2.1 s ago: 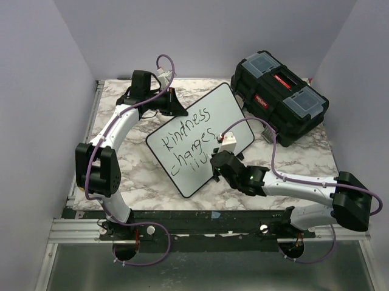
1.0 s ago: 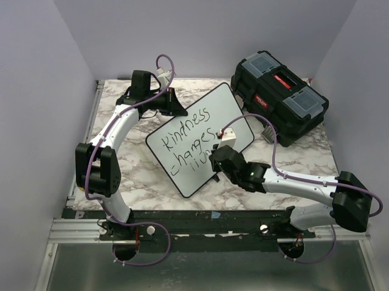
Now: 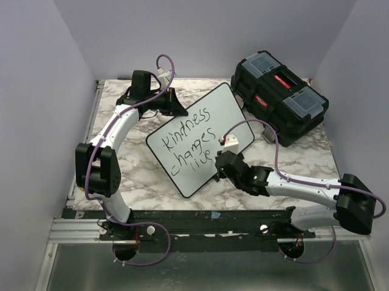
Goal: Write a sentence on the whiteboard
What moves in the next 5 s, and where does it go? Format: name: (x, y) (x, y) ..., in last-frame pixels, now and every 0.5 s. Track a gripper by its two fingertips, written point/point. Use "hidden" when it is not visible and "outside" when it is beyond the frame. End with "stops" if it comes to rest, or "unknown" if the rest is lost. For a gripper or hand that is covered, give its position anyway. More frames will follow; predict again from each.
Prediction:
thin marker pen: (221, 165) (224, 152) (232, 156) (226, 156) (225, 155) (224, 155) (224, 158) (228, 161) (228, 164) (229, 164) (233, 156)
robot's right gripper: (217, 163)/(219, 162) (217, 146)/(218, 145) (223, 151)/(224, 151) (218, 151)/(220, 151) (217, 150)/(218, 150) (215, 151)/(217, 151) (216, 155)/(217, 155) (221, 157)/(222, 157) (223, 161)/(224, 160) (221, 158)/(222, 158) (227, 148)/(228, 148)

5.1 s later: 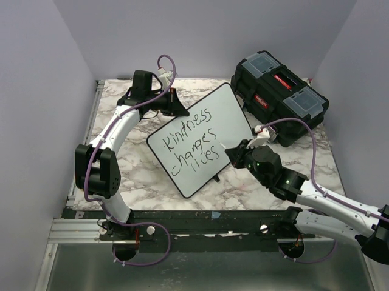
whiteboard: (201, 140) (201, 140) (200, 141) (202, 145) (204, 148) (206, 151) stops
thin marker pen: (234, 155) (234, 155) (237, 156) (239, 160) (241, 163) (243, 167) (243, 172) (245, 173) (248, 171) (249, 167) (252, 166)
robot's left gripper: (189, 113)/(189, 113) (189, 113)/(189, 113) (188, 115)/(188, 115) (187, 115)/(187, 115) (187, 121)/(188, 121) (189, 127)/(192, 128) (189, 127)/(192, 129) (188, 128)/(192, 129) (188, 125)/(193, 127) (178, 112)/(184, 115) (163, 130)/(169, 131)
robot's right gripper: (227, 149)/(228, 149) (227, 149)/(228, 149) (230, 151)/(232, 151) (231, 152)/(233, 152) (233, 154)/(234, 154) (236, 162)/(237, 162) (236, 169)/(237, 169) (240, 167)/(241, 167) (242, 166)/(243, 166) (243, 163)/(244, 163) (245, 161)/(246, 161)

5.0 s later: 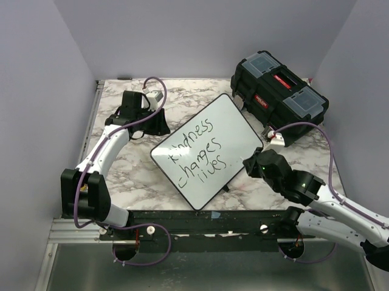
whiteboard: (206, 152) (207, 154) (213, 156) (219, 159) stops
small black marker cap: hidden hidden hidden (165, 161) (165, 161) (165, 161) (165, 161) (165, 161) (165, 161) (165, 161) (159, 155)
robot's left gripper: (163, 130)/(170, 131) (172, 132)/(178, 133) (184, 131)/(190, 133) (195, 126)/(201, 128) (175, 130)/(182, 131) (156, 139)/(175, 135) (151, 152)/(165, 145) (157, 162)/(169, 155) (160, 165)/(169, 159) (165, 161)/(167, 161) (164, 159)/(164, 159)

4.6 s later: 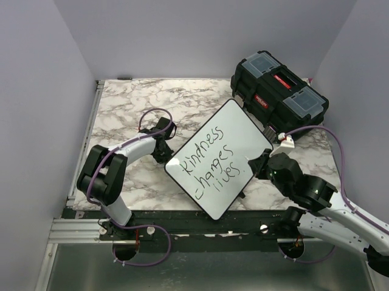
thin marker pen: (257, 166) (252, 162) (247, 158) (231, 157) (222, 160) (217, 169) (214, 176) (213, 176) (212, 177) (211, 178) (210, 179)
small black marker cap: (165, 161) (157, 153) (150, 145) (168, 144) (187, 161) (193, 177) (194, 179) (194, 180) (194, 181) (194, 183) (194, 185)
robot's left gripper: (166, 161)/(166, 161) (162, 156)/(163, 156) (147, 135)/(147, 135) (168, 133)/(168, 133) (191, 161)/(191, 161) (195, 178)/(195, 178) (196, 178)/(195, 179) (196, 179)/(196, 180) (196, 180)/(196, 180) (198, 182)/(197, 183) (198, 184)/(198, 184)
robot's right gripper: (251, 161)/(252, 161) (249, 161)/(251, 161) (239, 154)/(240, 154) (227, 156)/(228, 155) (219, 158)/(220, 157) (215, 169)/(216, 168) (214, 176)/(214, 175) (212, 176)/(213, 175) (210, 176)/(211, 176) (208, 178)/(208, 177) (205, 180)/(206, 179)

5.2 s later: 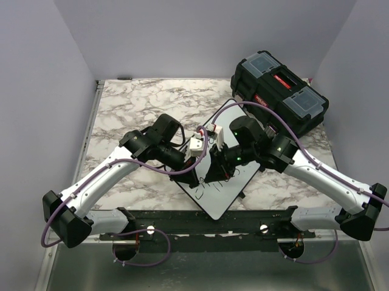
thin marker pen: (209, 179) (208, 181) (210, 181) (217, 173) (210, 160) (176, 137) (154, 138) (166, 168) (171, 172) (174, 175) hidden
small black marker cap: (194, 186) (194, 189) (198, 189) (203, 182) (196, 172) (168, 155) (153, 155) (165, 182) (170, 186) (177, 189) (184, 191)
robot's left gripper: (198, 184)/(198, 184) (199, 188)/(199, 188) (202, 187)/(202, 187) (207, 181)/(207, 181) (201, 168)/(201, 169) (170, 150)/(170, 151) (153, 152)/(154, 152) (165, 178)/(166, 178) (174, 186)/(174, 186) (168, 183)/(180, 181) (153, 171)/(167, 168)
robot's right gripper: (205, 180)/(205, 179) (204, 184)/(205, 183) (206, 182)/(208, 178) (218, 159)/(232, 146) (242, 145)/(260, 137) (240, 147)/(259, 141) (238, 150)/(257, 144) (236, 153)/(255, 147) (236, 153)/(255, 147) (237, 153)/(256, 147) (239, 153)/(258, 147)

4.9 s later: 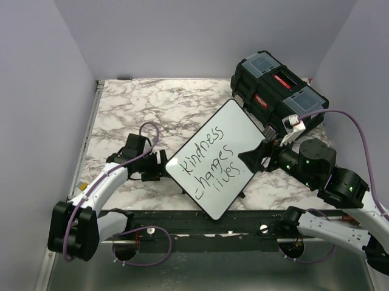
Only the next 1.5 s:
robot's left gripper: (160, 179)/(174, 176) (144, 156)/(158, 153) (127, 140)/(148, 143) (123, 142)/(145, 145)
robot's right gripper: (239, 153)/(258, 147) (248, 154)/(265, 149) (254, 157)/(271, 152) (255, 155)/(272, 152)

